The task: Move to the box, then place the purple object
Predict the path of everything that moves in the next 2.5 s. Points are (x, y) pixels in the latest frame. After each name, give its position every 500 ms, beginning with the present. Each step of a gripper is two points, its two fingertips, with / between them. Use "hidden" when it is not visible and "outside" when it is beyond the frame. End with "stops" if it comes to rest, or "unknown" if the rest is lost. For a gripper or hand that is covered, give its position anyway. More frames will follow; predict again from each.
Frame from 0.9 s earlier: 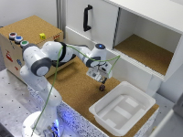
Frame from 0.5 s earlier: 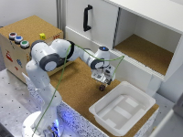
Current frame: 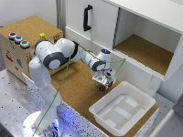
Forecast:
small dark purple object: (102, 88) (102, 88) (102, 87) hidden (110, 83) (111, 91)
gripper: (108, 85)/(99, 81) (108, 86)/(99, 82) (106, 86)/(101, 84) (107, 82)/(104, 80) (112, 80)/(109, 78) (116, 89)/(114, 86)

